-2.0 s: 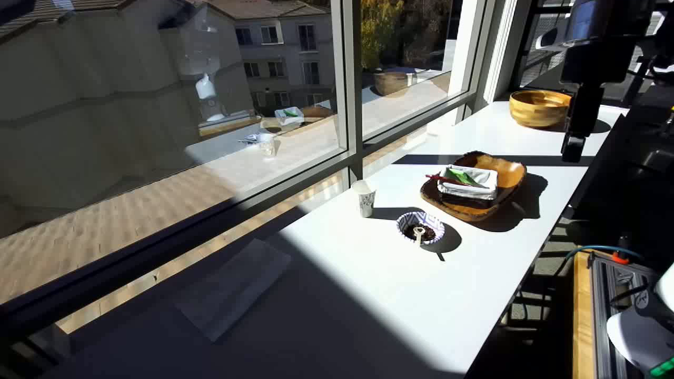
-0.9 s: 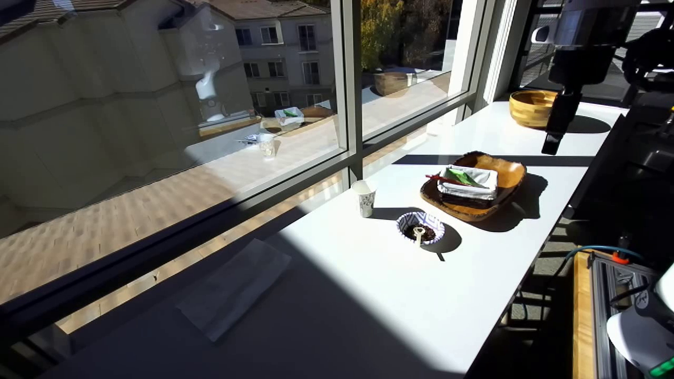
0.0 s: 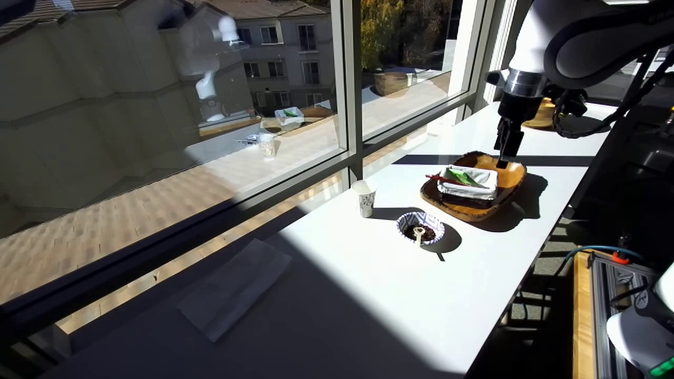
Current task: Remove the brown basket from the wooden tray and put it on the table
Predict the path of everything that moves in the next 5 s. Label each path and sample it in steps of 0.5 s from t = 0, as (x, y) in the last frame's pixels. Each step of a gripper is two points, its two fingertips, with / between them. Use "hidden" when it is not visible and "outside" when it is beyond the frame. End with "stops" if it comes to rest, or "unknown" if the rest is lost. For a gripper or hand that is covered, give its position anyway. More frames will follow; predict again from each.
gripper: (498, 150)/(501, 167) (489, 154)/(490, 172) (488, 156)/(488, 173) (487, 161)/(484, 177) (485, 169)/(481, 185) (476, 171)/(473, 187) (470, 181)/(466, 196) (463, 191)/(461, 198) (465, 193)/(462, 200) (465, 195)/(464, 197) (463, 186)/(463, 189)

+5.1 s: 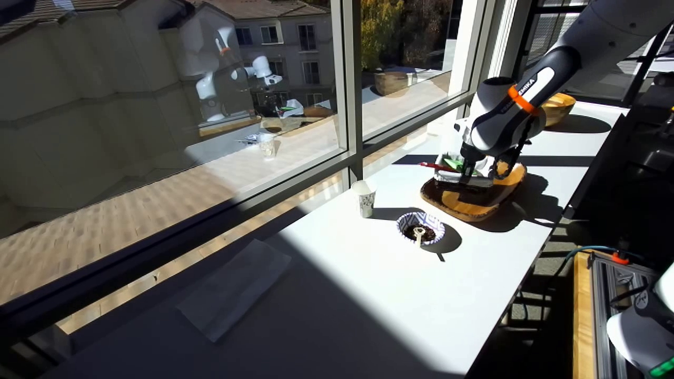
brown basket with white liner: (464, 174) (444, 167) (419, 188) (397, 201) (387, 204) (369, 206) (351, 208) (341, 219) (339, 223) (342, 226) (343, 228)
green item: (456, 165) (433, 158) (409, 183) (395, 195) (386, 197) (370, 200) (352, 202) (342, 214) (339, 218) stops
red utensil: (434, 166) (414, 165) (398, 200) (389, 216) (382, 217) (368, 218) (351, 218) (343, 230) (340, 234) (341, 238) (342, 240)
gripper: (462, 183)/(462, 186) (446, 176)/(447, 179) (430, 202)/(433, 205) (417, 214)/(421, 218) (413, 215)/(417, 218) (387, 216)/(391, 219) (370, 214)/(374, 217) (360, 226)/(364, 228) (359, 228)/(362, 230) (360, 232)/(364, 234) (357, 229)/(368, 234)

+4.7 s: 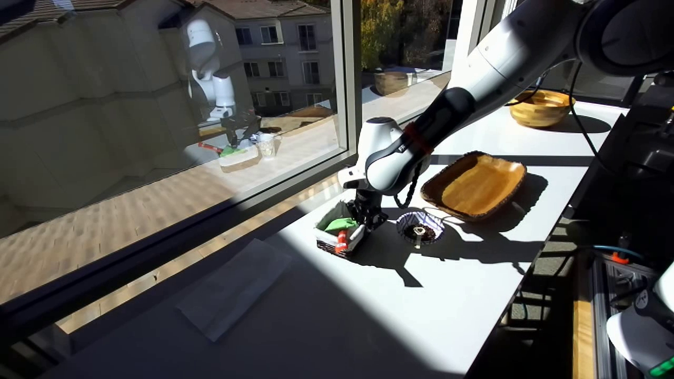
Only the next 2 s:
gripper: (361, 233)/(365, 235) (350, 220)/(368, 227) (343, 201)/(367, 214) (373, 184)/(392, 200) (439, 179)/(453, 199)

